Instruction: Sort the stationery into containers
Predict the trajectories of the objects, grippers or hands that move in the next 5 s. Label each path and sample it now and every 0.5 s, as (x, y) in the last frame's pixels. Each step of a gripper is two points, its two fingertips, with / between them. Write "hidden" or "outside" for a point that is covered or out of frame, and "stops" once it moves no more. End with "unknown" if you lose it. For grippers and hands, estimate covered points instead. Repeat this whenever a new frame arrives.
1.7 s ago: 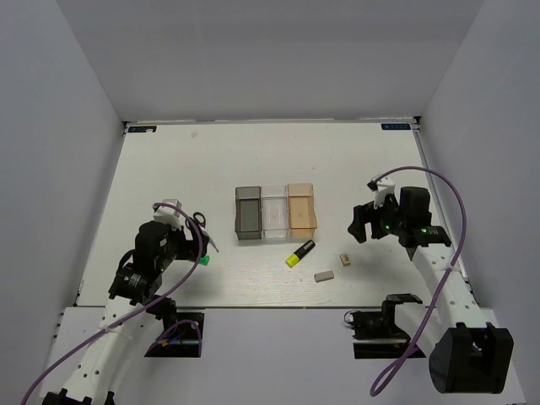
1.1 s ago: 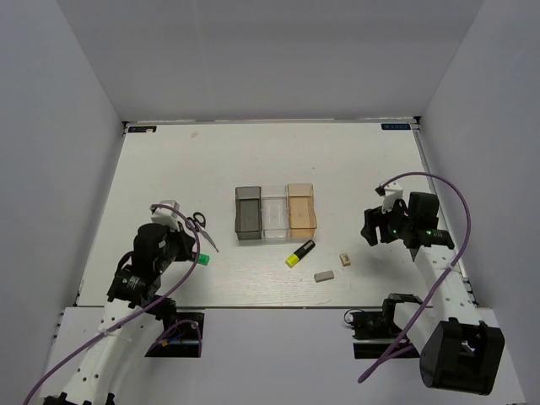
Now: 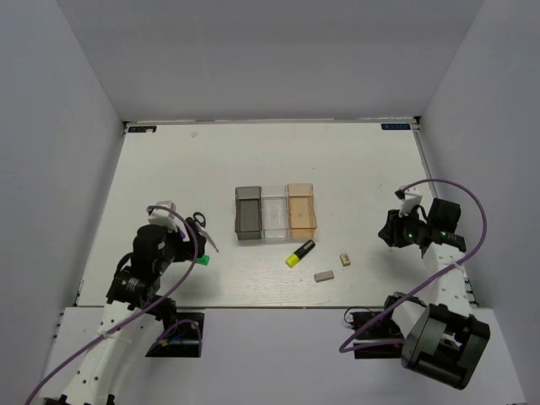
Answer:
purple highlighter: (170, 225) hidden hidden (170, 226) (169, 226) (192, 210) (236, 195) (253, 209) (253, 216) stops
robot's left gripper: (178, 240)/(203, 238) (189, 242)/(189, 242) (174, 242)/(188, 235) (164, 234)/(177, 226) (167, 229)/(173, 225) (184, 217)/(191, 214) (241, 190)/(248, 189) (242, 195)/(257, 194) (210, 221)/(220, 216) (190, 264)/(201, 252) (194, 261)/(199, 255)
robot's right gripper: (380, 233)/(386, 231) (379, 233)/(381, 233) (367, 229)/(381, 225) (365, 231)/(380, 226) (364, 233)/(379, 228) (370, 232)/(370, 232) (365, 234)/(374, 230) (363, 235)/(376, 229) (363, 233)/(371, 230) (357, 233)/(374, 226) (359, 233)/(376, 226)

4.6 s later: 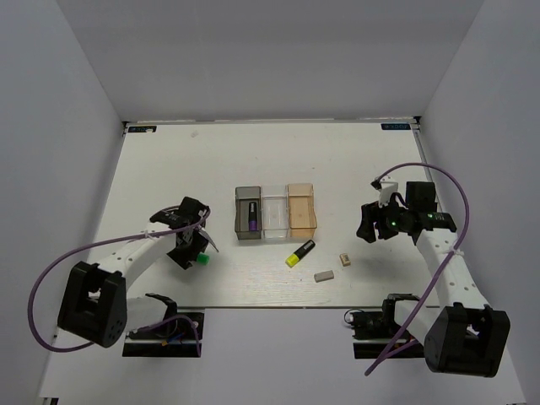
green highlighter: (192, 256) (192, 256) (210, 218) (241, 204) (245, 209) (242, 214) stops
black-handled scissors: (201, 230) (201, 230) (201, 230) (201, 230) (201, 230) (201, 230) (201, 230) (201, 230) (200, 231) (224, 204) (267, 196)
robot's left gripper: (190, 264)/(201, 252) (194, 262)/(199, 255) (211, 223)/(219, 219) (243, 203)/(252, 202) (244, 201)/(251, 201) (183, 228)/(189, 224) (183, 235)/(189, 232) (185, 227)/(191, 224) (187, 227)/(187, 227) (198, 203)/(198, 203) (265, 185)/(265, 185)
robot's right gripper: (358, 233)/(375, 226) (359, 233)/(376, 226) (366, 229)/(367, 229) (358, 234)/(375, 227) (358, 234)/(376, 227) (358, 234)/(376, 227) (358, 235)/(376, 227) (358, 236)/(376, 228) (358, 236)/(376, 228) (366, 232)/(366, 232) (351, 225)/(353, 225)

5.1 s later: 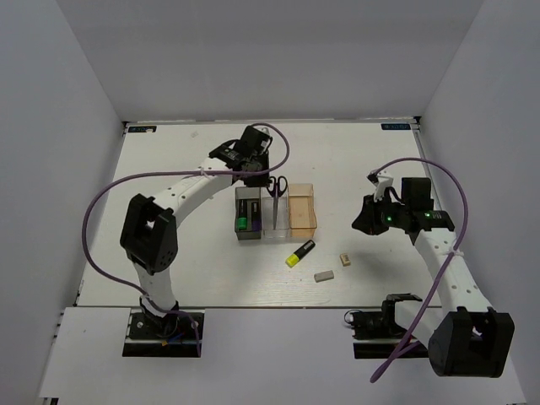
small tan eraser: (345, 259) (345, 259) (345, 259) (345, 259) (345, 259) (345, 259) hidden (316, 206) hidden (304, 202) (304, 202)
robot's left gripper: (267, 185)/(267, 185) (264, 182)/(264, 182) (255, 187)/(270, 187) (264, 207)/(274, 210) (247, 244)/(264, 252) (245, 250)/(261, 259) (246, 253)/(262, 262) (249, 259)/(265, 269) (241, 263)/(257, 272) (274, 257)/(281, 263) (266, 256)/(280, 265)
robot's right gripper: (353, 224)/(354, 223) (352, 224)/(356, 223) (346, 236)/(356, 232) (345, 255)/(355, 249) (342, 260)/(354, 255) (344, 261)/(353, 258) (347, 258)/(351, 256) (322, 218)/(326, 216) (300, 213)/(313, 204) (344, 220)/(348, 218) (328, 274)/(332, 253)

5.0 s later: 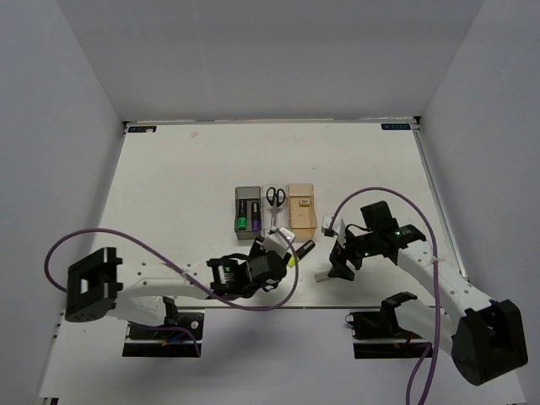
grey eraser: (324, 276) (324, 276) (324, 275) (309, 223) (302, 214) (295, 208) stops
robot's left gripper: (266, 256)/(280, 265) (238, 262)/(256, 271) (234, 263)/(252, 272) (235, 264)/(253, 274) (250, 262)/(267, 272) (271, 258)/(286, 269) (295, 251)/(309, 262) (292, 248)/(304, 258) (299, 258)/(306, 263) (290, 241)/(297, 246) (252, 203)/(260, 204)
robot's right gripper: (328, 274)/(332, 253) (326, 283)/(324, 264) (323, 272)/(323, 272) (308, 224)/(309, 222) (301, 212)/(308, 204) (307, 202)/(312, 197) (355, 211)/(356, 211) (359, 212)/(361, 211) (361, 212)/(365, 211) (354, 215)/(364, 213) (354, 214)/(365, 212)

